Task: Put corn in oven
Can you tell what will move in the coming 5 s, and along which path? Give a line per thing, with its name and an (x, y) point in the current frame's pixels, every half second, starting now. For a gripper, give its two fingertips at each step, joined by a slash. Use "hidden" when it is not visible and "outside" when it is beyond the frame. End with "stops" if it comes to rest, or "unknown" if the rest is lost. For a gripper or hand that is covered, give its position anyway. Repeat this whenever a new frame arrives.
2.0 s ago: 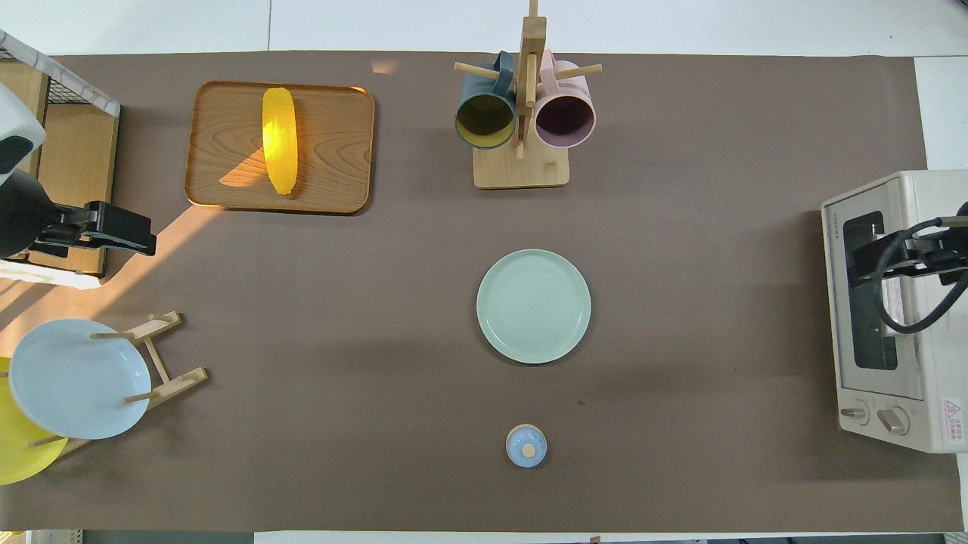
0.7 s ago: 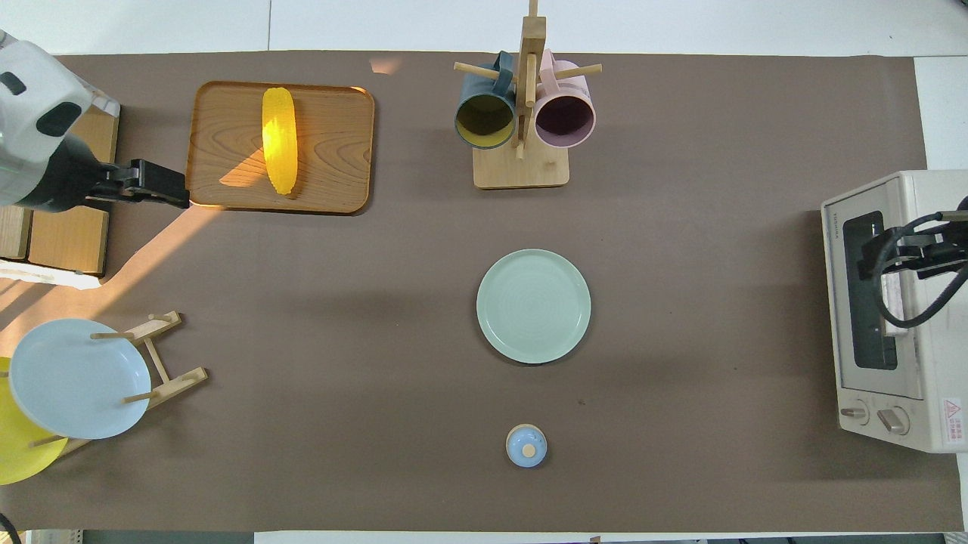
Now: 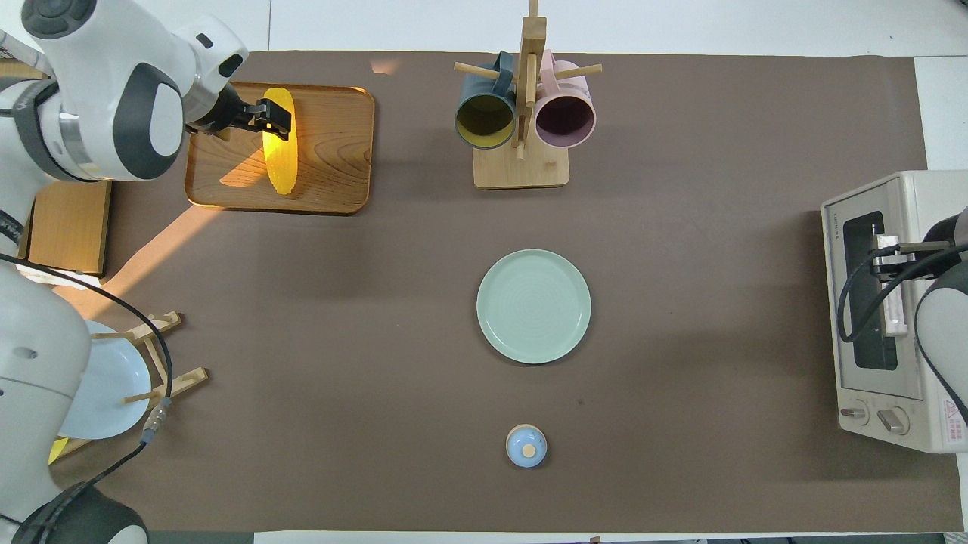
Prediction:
yellow corn cob: (280, 141) (280, 141) (280, 141) (277, 137) (288, 146) (361, 225) (477, 316) (540, 339) (548, 325) (536, 316) (531, 310)
oven door with glass window: (873, 289) (873, 289) (873, 289) (858, 289) (822, 291) (794, 294) stops
robot's left gripper: (282, 130)/(228, 131) (295, 125)/(244, 118) (302, 131)/(253, 124) (294, 131)/(265, 127) (289, 122)/(257, 123) (378, 220)/(341, 223) (504, 311)/(468, 314) (553, 320)/(521, 324) (559, 305)/(527, 310) (560, 297)/(513, 305) (484, 246)/(426, 260)
robot's right gripper: (886, 274)/(885, 274) (906, 291)/(906, 291) (900, 295)/(899, 295) (871, 295)/(870, 295) (790, 294)/(789, 294) (735, 295)/(734, 295) (729, 296)/(729, 296) (711, 283)/(711, 283) (736, 282)/(695, 285) (745, 271)/(688, 274) (729, 259)/(671, 260)

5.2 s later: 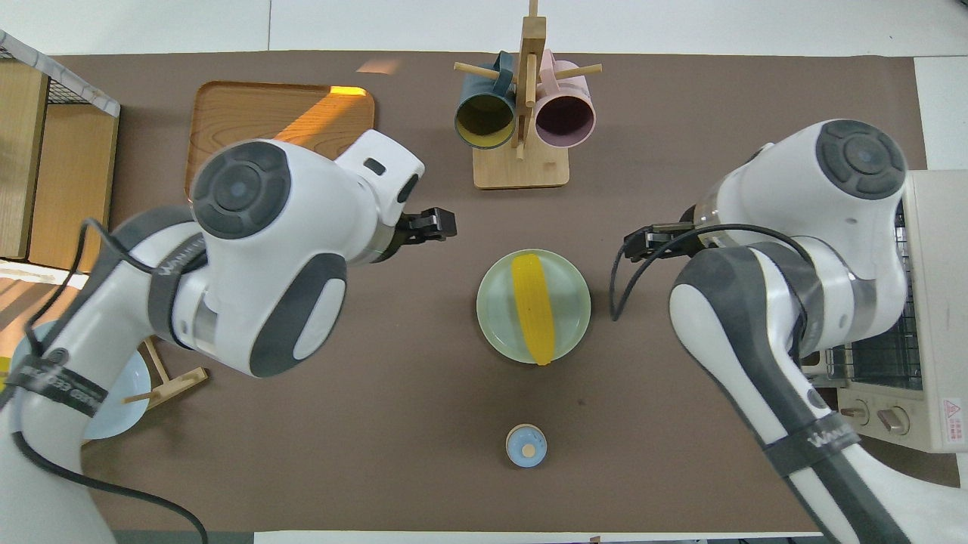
yellow corn cob: (532, 308) (532, 308) (534, 307) (542, 303) (568, 296) (634, 279) (781, 261) (873, 292) hidden hidden hidden
pale green plate: (532, 305) (532, 305) (532, 305) (536, 305) (563, 300) (626, 283) (776, 258) (862, 289) hidden hidden hidden
robot's left gripper: (438, 229)/(376, 242) (275, 181)/(207, 188) (209, 227)/(129, 231) (177, 257)/(93, 253) (198, 253)/(121, 251) (201, 254)/(124, 251) (201, 254)/(123, 251) (195, 253)/(117, 251) stops
robot's right gripper: (697, 255)/(638, 256) (518, 282)/(460, 290) (494, 296)/(466, 301) (484, 313)/(480, 314) (503, 313)/(502, 313) (560, 295)/(559, 295) (717, 259)/(715, 259) (801, 299)/(799, 299) (818, 307)/(816, 307) (821, 307)/(805, 309) (807, 295)/(777, 299)

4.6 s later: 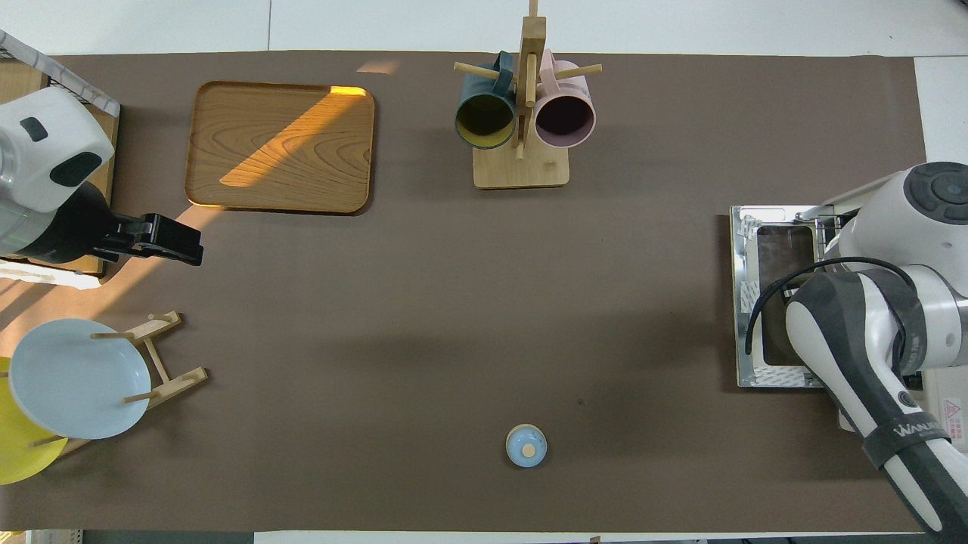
pale green plate: hidden hidden (871, 310) (871, 310) (871, 310) (874, 310) hidden hidden (912, 307) stops
oven door with glass window: (788, 296) (788, 296) (788, 296) (788, 296) (788, 296) (791, 295) (838, 289) (871, 289) stops
robot's right gripper: (826, 305)/(799, 309) (791, 291)/(764, 295) (722, 295)/(721, 295) (713, 297)/(712, 297) (721, 297)/(720, 298) (731, 298)/(730, 299) (815, 293)/(814, 293) (897, 306)/(897, 306) (943, 300)/(937, 301) (944, 297)/(901, 303) outside/(885, 298)

